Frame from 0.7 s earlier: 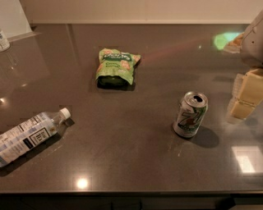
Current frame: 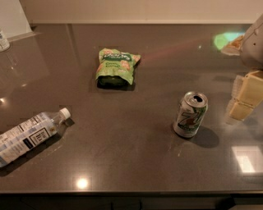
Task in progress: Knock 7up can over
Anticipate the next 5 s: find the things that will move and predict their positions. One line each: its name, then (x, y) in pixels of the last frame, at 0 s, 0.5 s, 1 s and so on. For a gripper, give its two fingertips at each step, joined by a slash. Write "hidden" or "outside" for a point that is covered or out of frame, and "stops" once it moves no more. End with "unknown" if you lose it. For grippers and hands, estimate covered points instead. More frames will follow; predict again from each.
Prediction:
silver 7up can: (191, 114) (191, 114) (191, 114) (191, 114) (191, 114) (190, 114) (190, 114) (189, 112) (187, 105) (183, 99) (179, 97)
robot gripper: (222, 51)/(230, 122) (216, 62)/(224, 129) (208, 70)/(217, 135) (199, 76)/(210, 139) (194, 79)/(205, 141) (189, 85)/(197, 133) (184, 91)/(189, 126) (180, 94)/(182, 118) (176, 87)/(176, 111) (171, 82)/(172, 106) (165, 81)/(169, 107)

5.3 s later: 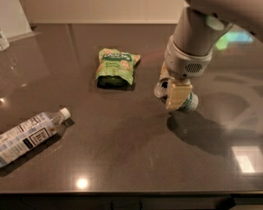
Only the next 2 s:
silver 7up can: (176, 96) (172, 98) (171, 100) (169, 101) (167, 105)
robot gripper: (160, 82)/(167, 108) (156, 86)/(165, 112) (153, 89)/(164, 115) (150, 87)/(168, 119) (145, 79)/(178, 130)

